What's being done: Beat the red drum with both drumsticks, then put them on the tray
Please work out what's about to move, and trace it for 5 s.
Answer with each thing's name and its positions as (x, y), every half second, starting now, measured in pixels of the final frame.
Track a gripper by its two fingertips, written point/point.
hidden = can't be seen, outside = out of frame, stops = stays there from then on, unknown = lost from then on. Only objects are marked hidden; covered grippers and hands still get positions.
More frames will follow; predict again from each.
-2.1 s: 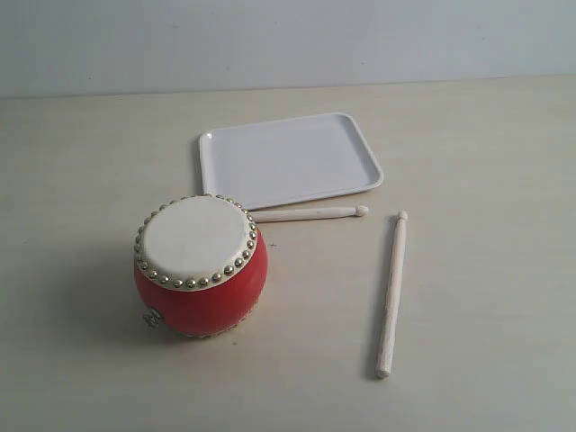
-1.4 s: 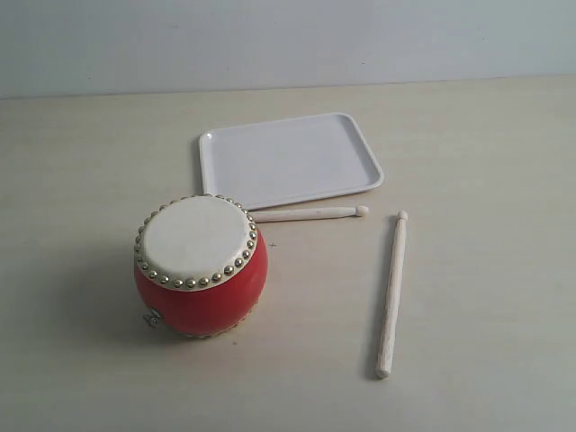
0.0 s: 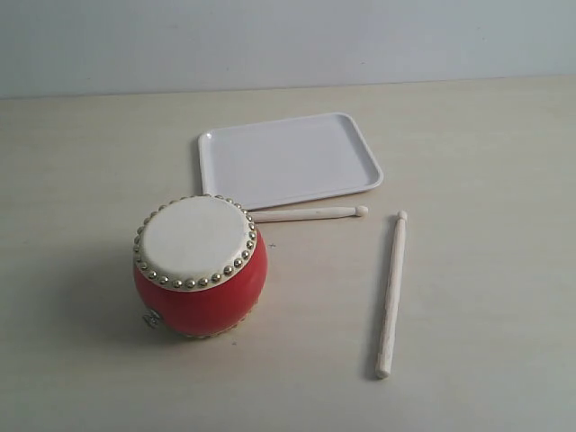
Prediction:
robot's left gripper: outside outside outside (241, 135)/(241, 135) (299, 172)/(299, 172) (311, 202)/(313, 217) (310, 210)/(311, 231) (306, 215)/(307, 238) (296, 205)/(298, 236) stops

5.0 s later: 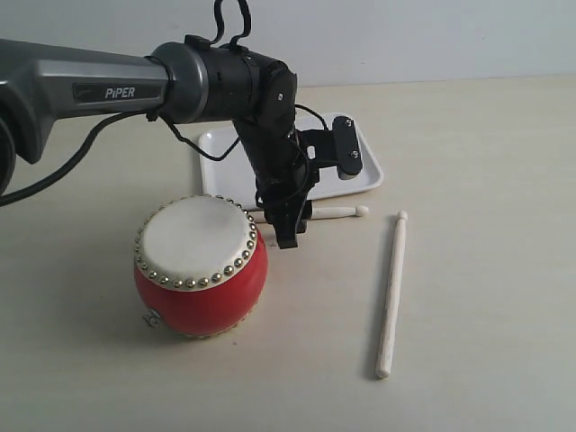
wooden drumstick: (278, 216) (278, 216) (278, 216) (278, 216) (278, 216) (278, 216) (278, 216) (278, 217) (280, 224) (283, 221) (309, 157)
robot's left gripper: (296, 207)/(298, 237) (294, 210)/(296, 240) (293, 210)/(294, 240) (296, 210)/(295, 240) (300, 212)/(300, 242) (301, 208)/(301, 238) (297, 206)/(298, 236) (303, 214)/(303, 243) (302, 218)/(302, 247) (304, 228)/(304, 240) (328, 164)/(329, 177)

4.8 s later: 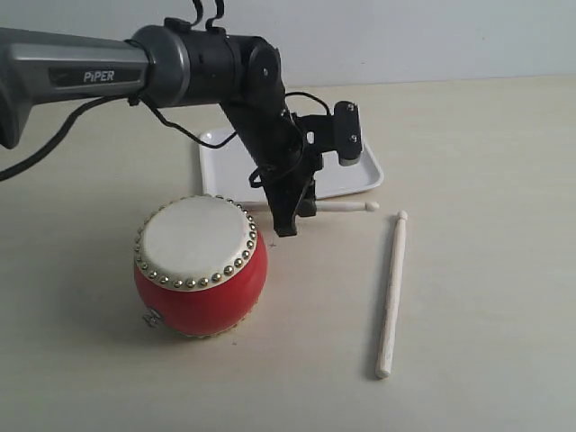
wooden drumstick: (287, 206) (342, 84) (301, 31) (213, 78) (121, 148) (91, 219) (99, 256) (100, 262) (102, 272) (99, 276) (94, 255)
robot's left gripper: (309, 207)/(309, 220) (358, 80)/(361, 94) (336, 6)/(347, 19) outside (107, 93)/(122, 92) (111, 195)/(123, 199) (114, 205)/(127, 209) (119, 218)/(131, 223) (117, 228)/(129, 233) (113, 225)/(126, 229) (96, 202)/(110, 201)
robot's right gripper: outside outside outside outside outside outside outside (466, 102)/(466, 103) (314, 168)/(341, 172) (175, 158)/(223, 167) (122, 139)/(177, 153)

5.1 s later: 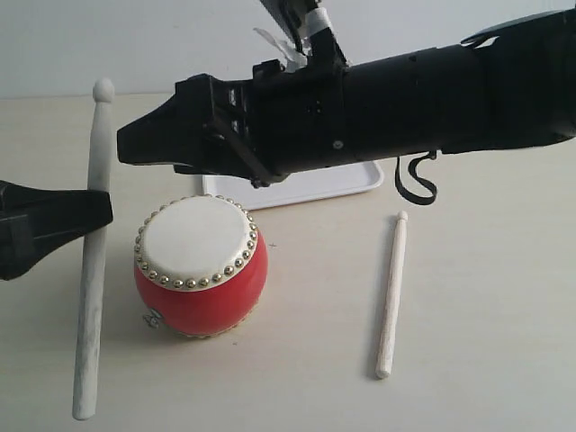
wooden drumstick: (94, 249) (102, 257) (103, 257) (105, 245) (105, 219) (105, 192) (100, 179) (92, 174) (85, 169) (70, 153) (61, 139)
robot's left gripper: (100, 206)/(114, 205) (108, 213)/(122, 212) (109, 214)/(122, 213) (109, 217)/(133, 216) (110, 236)/(150, 239) (117, 268)/(157, 267) (123, 271)/(151, 270) (129, 278)/(148, 277) (128, 263)/(139, 262) (112, 239)/(124, 239) (104, 226)/(116, 227)
robot's right gripper: (113, 146)/(167, 161) (35, 150)/(104, 161) (62, 165)/(80, 167) (66, 163)/(83, 166) (90, 142)/(106, 147) (84, 95)/(101, 102) (68, 79)/(86, 86) (60, 80)/(78, 88) (55, 70)/(99, 88) (252, 7)/(305, 27) (376, 273)/(426, 279)

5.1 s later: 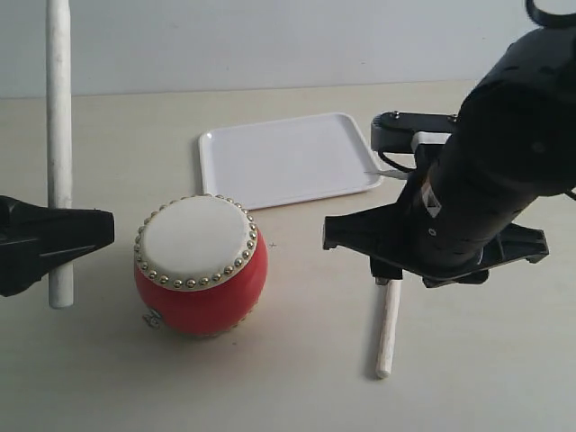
wooden drumstick: (59, 137) (61, 140) (73, 156) (78, 164) (79, 165) (79, 165) (79, 165) (79, 165) (79, 165) (80, 166) (93, 157)
wooden drumstick: (392, 293) (392, 293) (392, 293) (392, 293) (392, 293) (392, 293) (392, 293) (395, 293) (397, 293) (407, 261) (481, 220)
robot's left gripper: (104, 226)/(116, 227) (104, 226)/(116, 227) (113, 248)/(125, 251) (117, 257)/(128, 260) (117, 258)/(128, 261) (117, 258)/(128, 261) (117, 258)/(128, 261) (117, 258)/(128, 261) (117, 258)/(128, 261) (116, 260)/(127, 264) (124, 257)/(135, 262)
robot's right gripper: (374, 279)/(424, 282) (375, 314)/(422, 314) (360, 318)/(405, 320) (364, 317)/(409, 323) (369, 319)/(408, 324) (370, 320)/(405, 321) (366, 322)/(399, 328) (379, 330)/(397, 331) (394, 331)/(411, 329) (410, 303)/(427, 299) (491, 276)/(511, 269)

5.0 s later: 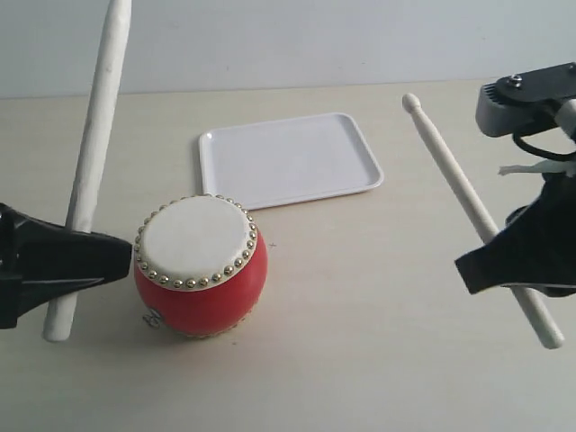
wooden drumstick: (93, 157) hidden hidden hidden (4, 220) (9, 268) (17, 281) (44, 286) (76, 289) (77, 303) (79, 317)
wooden drumstick: (481, 220) (430, 257) (378, 282) (324, 274) (318, 291) (294, 241) (272, 198) (304, 205) (356, 228) (347, 186) (338, 143)
robot's left gripper: (124, 257)/(135, 262) outside outside outside outside outside outside outside/(7, 400) (24, 410)/(36, 420) (16, 310)/(29, 320) (18, 371)/(30, 381)
robot's right gripper: (491, 276)/(511, 269) (460, 318)/(476, 306) (408, 346)/(422, 332) (351, 326)/(366, 311) (342, 338)/(357, 324) (318, 289)/(334, 275) (302, 305)/(316, 292) (352, 245)/(368, 230) (392, 299)/(407, 283) (370, 356)/(383, 340) (370, 223)/(387, 208)

